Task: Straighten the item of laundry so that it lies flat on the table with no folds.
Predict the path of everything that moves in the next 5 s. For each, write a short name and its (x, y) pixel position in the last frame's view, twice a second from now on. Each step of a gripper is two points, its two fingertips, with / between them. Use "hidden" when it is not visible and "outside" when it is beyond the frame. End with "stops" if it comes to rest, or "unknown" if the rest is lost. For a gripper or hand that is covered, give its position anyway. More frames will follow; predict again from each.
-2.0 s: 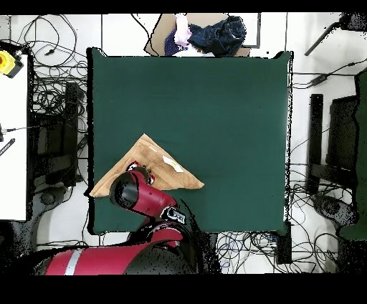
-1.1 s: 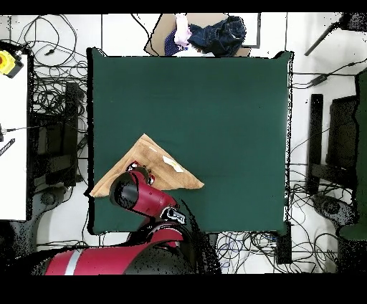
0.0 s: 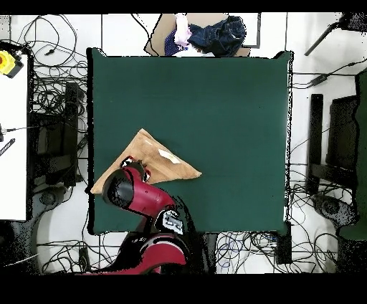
tan towel: (144, 163) (141, 162) (141, 162) (143, 159) (144, 154) (149, 147) (154, 141) (156, 138) stops
gripper: (143, 163)/(143, 163) (138, 164)/(138, 164) (139, 163)/(139, 163) (142, 158)/(142, 158) (143, 152)/(143, 152) (145, 145)/(146, 145) (153, 139)/(153, 139) (154, 135)/(154, 136) (154, 134)/(155, 136) (152, 132)/(159, 138) (152, 131)/(159, 137)

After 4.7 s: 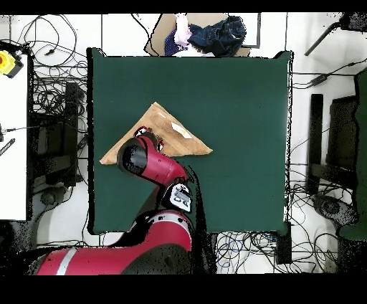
gripper: (152, 131)/(160, 138) (150, 129)/(157, 135) (148, 121)/(156, 127) (146, 108)/(155, 114) (146, 101)/(155, 107) (150, 105)/(158, 112) (154, 110)/(162, 117) (154, 107)/(162, 114) (157, 108)/(160, 110) (159, 108)/(159, 108) (157, 109)/(157, 109)

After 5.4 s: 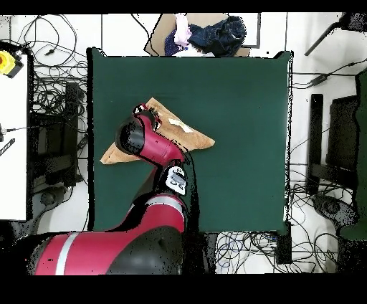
tan towel: (156, 134) (155, 134) (155, 135) (154, 135) (155, 140) (155, 146) (156, 149) (156, 151) (158, 154) stops
gripper: (154, 111)/(154, 111) (152, 115)/(152, 115) (149, 125)/(149, 125) (146, 143)/(146, 143) (150, 163)/(150, 163) (157, 181)/(157, 181) (159, 185)/(159, 185) (161, 187)/(163, 188) (157, 185)/(165, 191) stops

